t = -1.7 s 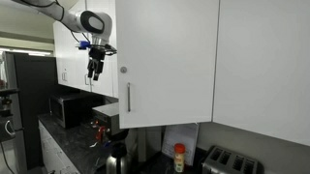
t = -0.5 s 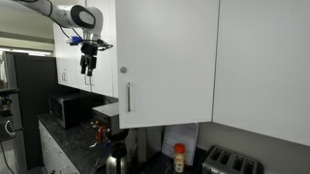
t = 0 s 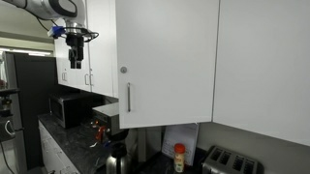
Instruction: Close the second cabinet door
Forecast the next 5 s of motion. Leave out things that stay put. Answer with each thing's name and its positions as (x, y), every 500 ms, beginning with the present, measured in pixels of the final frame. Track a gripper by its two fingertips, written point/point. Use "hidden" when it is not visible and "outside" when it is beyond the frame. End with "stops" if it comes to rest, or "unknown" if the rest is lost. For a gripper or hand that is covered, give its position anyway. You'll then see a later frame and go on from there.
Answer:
gripper: (80, 68)/(74, 68) (74, 62)/(71, 64) (68, 53)/(69, 59) (65, 45)/(71, 53) (62, 38)/(73, 48) (76, 38)/(83, 47) (76, 38)/(83, 47) (79, 38)/(87, 47) (85, 38)/(90, 47) (93, 43)/(96, 52) (104, 49)/(105, 56)

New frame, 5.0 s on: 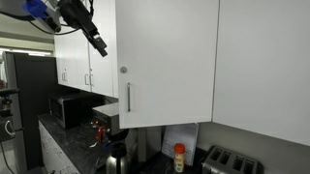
white cabinet door with lock and metal handle: (166, 61) (166, 61) (166, 61) (167, 61) (168, 60) (169, 60) (170, 59) (172, 59) (174, 58) (176, 57) (178, 57)
gripper: (104, 49)/(105, 56) (117, 53)/(115, 59) (122, 54)/(119, 60) (121, 53)/(117, 58) (120, 52)/(115, 58) (127, 49)/(120, 56) (134, 49)/(126, 55) (136, 51)/(128, 56) (138, 55)/(129, 60) (138, 55)/(130, 60) (141, 58)/(131, 62)

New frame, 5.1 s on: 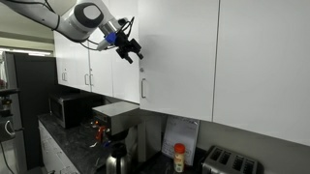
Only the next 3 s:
gripper: (142, 59)/(132, 63) (148, 60)/(137, 64) (151, 62)/(141, 66) (141, 67)/(131, 70) (123, 66)/(113, 69) (107, 83)/(98, 83) (98, 90)/(90, 87)

